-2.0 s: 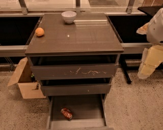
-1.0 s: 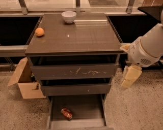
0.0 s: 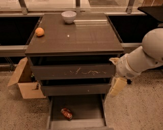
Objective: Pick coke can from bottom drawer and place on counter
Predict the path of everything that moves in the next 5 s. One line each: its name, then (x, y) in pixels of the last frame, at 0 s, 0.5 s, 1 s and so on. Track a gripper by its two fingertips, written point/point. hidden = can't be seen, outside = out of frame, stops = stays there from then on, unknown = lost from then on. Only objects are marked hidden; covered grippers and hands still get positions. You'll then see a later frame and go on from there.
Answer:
robot gripper: (110, 59)/(111, 96) (102, 69)/(102, 104) (97, 77)/(96, 110) (96, 78)/(95, 111) (93, 83)/(91, 115) (88, 89)/(86, 118) (83, 93)/(82, 119) (80, 95)/(79, 120) (77, 96)/(77, 120) (75, 98)/(74, 121) (72, 100)/(71, 121)

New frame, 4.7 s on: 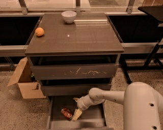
red coke can: (67, 113) (67, 113) (67, 113) (67, 113) (67, 113) (65, 116) (65, 116) (65, 116) (65, 116) (65, 116) (64, 115)
robot gripper: (74, 99)/(73, 121) (72, 101)/(70, 121) (70, 103)/(69, 123) (69, 105)/(68, 125) (69, 108)/(67, 128) (68, 109)/(67, 129) (68, 110)/(66, 129) (68, 109)/(65, 128) (67, 108)/(64, 127) (66, 108)/(62, 125) (64, 109)/(61, 122)

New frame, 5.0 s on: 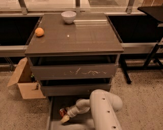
red coke can: (64, 115) (61, 117) (62, 118) (65, 119) (67, 119) (69, 119) (71, 118) (72, 118) (73, 118) (75, 115) (77, 111)
robot gripper: (64, 109)/(61, 122) (63, 113)/(62, 122) (64, 113)/(63, 122) (67, 114)/(66, 124) (69, 114)/(69, 124) (70, 114)/(70, 124) (72, 113)/(73, 124) (74, 113)/(74, 124) (74, 112)/(75, 124) (77, 109)/(78, 121) (78, 105)/(80, 118)

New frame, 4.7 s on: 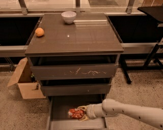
red coke can: (76, 114) (77, 110) (79, 107) (81, 104) (84, 102) (86, 98) (87, 86) (88, 76) (89, 70) (90, 60) (91, 45)
robot gripper: (78, 108)/(79, 120) (79, 103)/(81, 116) (80, 100)/(83, 113) (82, 97)/(86, 111) (84, 94)/(89, 108) (86, 90)/(91, 104) (87, 78)/(93, 92) (88, 67)/(95, 81) (88, 61)/(96, 75) (89, 51)/(97, 66) (92, 35)/(98, 52)

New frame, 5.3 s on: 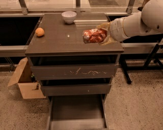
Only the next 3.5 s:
red coke can: (94, 36) (94, 35) (93, 31) (93, 27) (95, 27) (96, 29) (97, 32) (100, 31)
robot gripper: (96, 27)/(100, 44) (96, 26)/(99, 43) (96, 23)/(97, 39) (96, 21)/(96, 36) (97, 22)/(97, 36) (99, 24)/(97, 36) (100, 24)/(97, 38) (106, 17)/(100, 40)

